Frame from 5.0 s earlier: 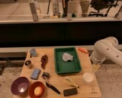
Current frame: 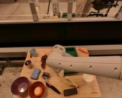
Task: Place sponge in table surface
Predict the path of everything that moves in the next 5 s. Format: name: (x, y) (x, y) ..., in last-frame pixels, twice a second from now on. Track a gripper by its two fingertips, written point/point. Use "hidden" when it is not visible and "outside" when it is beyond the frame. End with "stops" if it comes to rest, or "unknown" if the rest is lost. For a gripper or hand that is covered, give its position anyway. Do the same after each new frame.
robot's right gripper: (62, 75)/(52, 63) (59, 74)/(49, 63) (56, 73)/(45, 63) (52, 73)/(42, 64) (51, 72)/(40, 63) (49, 71)/(39, 63) (48, 71)/(38, 62) (47, 70)/(36, 62) (46, 70)/(35, 62) (44, 70)/(34, 62) (43, 71)/(34, 63)

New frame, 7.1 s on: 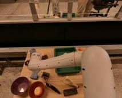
blue sponge: (35, 75) (35, 74) (35, 74) (35, 73) (35, 73) (34, 72) (34, 71) (34, 70) stops
robot's right gripper: (40, 74)/(30, 66) (40, 73)/(30, 66) (41, 73)/(30, 67) (41, 73)/(30, 69) (39, 73)/(33, 71) (36, 72)/(35, 71) (36, 68)/(35, 68) (36, 67)/(35, 67) (37, 66)/(34, 66) stops

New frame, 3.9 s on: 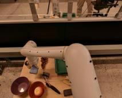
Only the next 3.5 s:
robot's right gripper: (36, 67)/(34, 66) (36, 66)/(34, 66) (36, 66)/(34, 66) (36, 66)/(34, 66) (36, 66)/(34, 66) (36, 66)/(35, 66) (36, 66)/(35, 66) (38, 67)/(37, 67)

